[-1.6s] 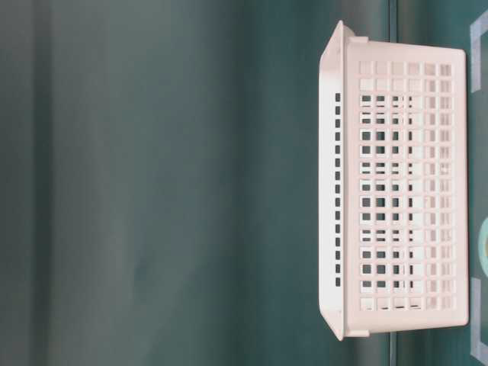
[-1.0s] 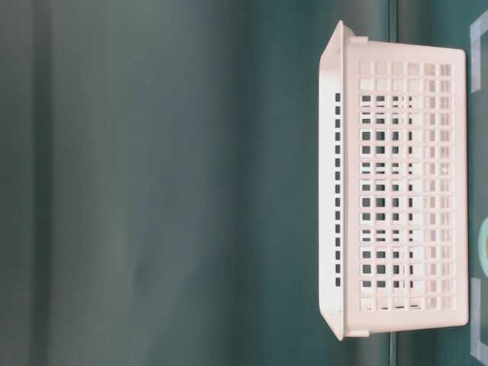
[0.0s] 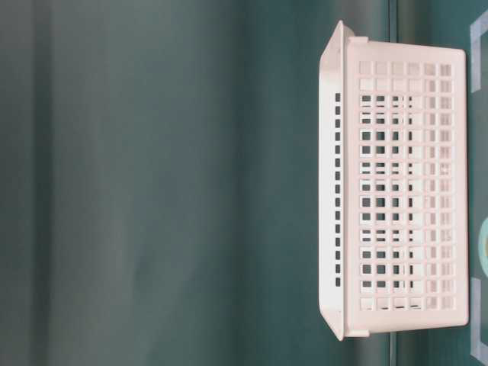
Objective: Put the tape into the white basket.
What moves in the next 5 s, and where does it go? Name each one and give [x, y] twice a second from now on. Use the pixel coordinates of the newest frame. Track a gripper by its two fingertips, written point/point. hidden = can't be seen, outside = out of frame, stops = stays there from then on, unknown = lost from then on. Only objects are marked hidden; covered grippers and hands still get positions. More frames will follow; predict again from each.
robot's right gripper: outside [187, 6]/[225, 37] [212, 63]/[248, 94] [233, 166]/[268, 170] [260, 236]/[291, 214] [285, 297]/[316, 244] [310, 244]/[320, 176] [328, 240]/[347, 166] [354, 265]/[372, 189] [371, 270]/[393, 178] [396, 265]/[417, 173]

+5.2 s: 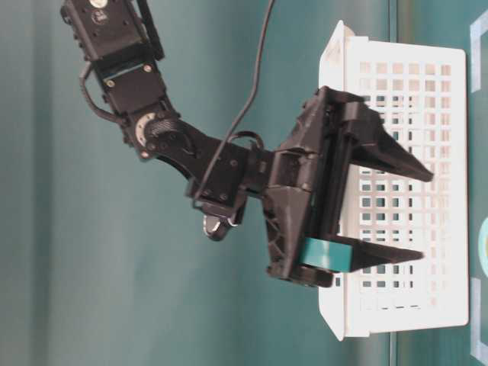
teal tape roll: [486, 248] [486, 248] [486, 248] [486, 248] [486, 248] [486, 247] [486, 246] [468, 251] [423, 267] [369, 277] [334, 264]
robot's right gripper: [400, 264]/[421, 173] [422, 280]/[441, 189] [445, 284]/[462, 192] [465, 286]/[481, 194] [471, 295]/outside [480, 295]/outside [483, 295]/outside [484, 280]/outside [415, 291]/[434, 228] [344, 307]/[365, 245] [301, 299]/[319, 237]

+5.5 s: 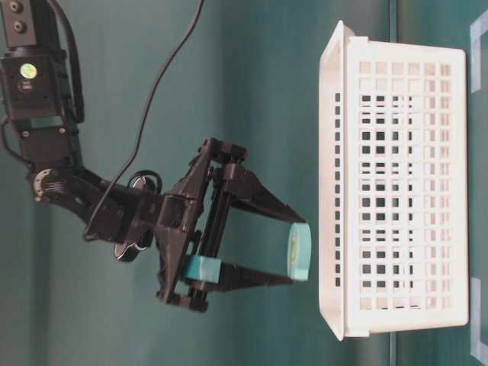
teal tape roll: [299, 252] [300, 217] [299, 222] [415, 216] [441, 214] stops
robot's right gripper: [279, 280]/[295, 226] [283, 242]/[294, 193] [282, 248]/[294, 199] [286, 251]/[298, 179] [274, 262]/[287, 188] [224, 270]/[243, 195] [166, 269]/[194, 194] [141, 242]/[171, 173] [123, 188]/[169, 135] [117, 134]/[177, 113] [128, 35]/[180, 56]

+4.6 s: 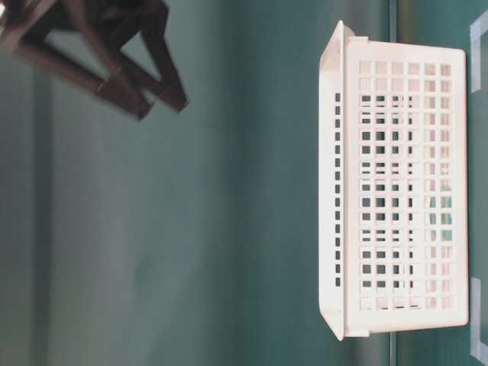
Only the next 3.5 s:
robot's right gripper: [119, 117]/[179, 102] [132, 7]/[184, 37] outside outside outside outside outside outside

